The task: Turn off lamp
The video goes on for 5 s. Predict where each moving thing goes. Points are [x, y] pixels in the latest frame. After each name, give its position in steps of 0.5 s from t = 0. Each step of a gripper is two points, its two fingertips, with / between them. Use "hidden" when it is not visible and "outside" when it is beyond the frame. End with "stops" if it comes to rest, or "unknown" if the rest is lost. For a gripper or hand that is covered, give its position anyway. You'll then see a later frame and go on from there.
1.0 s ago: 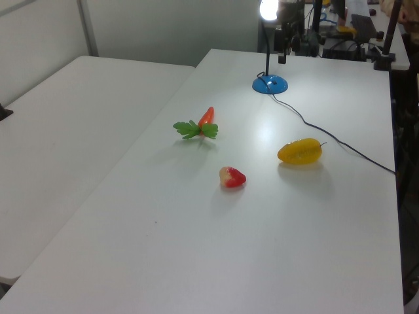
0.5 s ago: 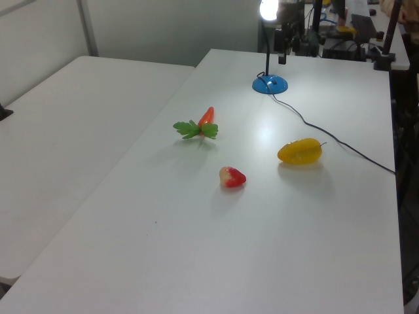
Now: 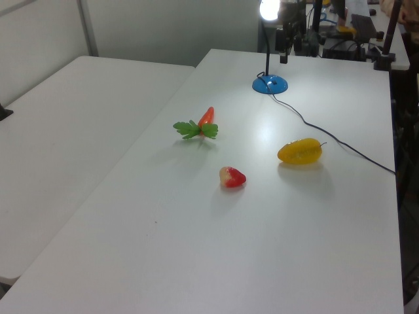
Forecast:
gripper: [297, 52]/[284, 63] [301, 54]/[290, 61] [291, 46]/[291, 46] [283, 49]/[283, 49] [276, 59]/[276, 59] [276, 72]/[276, 72] [279, 78]/[279, 78] [278, 82]/[277, 82] [276, 83]/[276, 83] stops

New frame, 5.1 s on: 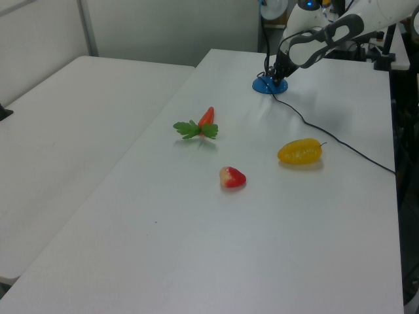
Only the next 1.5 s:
gripper: [276, 85]/[276, 85] [278, 85]/[277, 85] [281, 79]/[281, 79] [293, 75]/[289, 80]

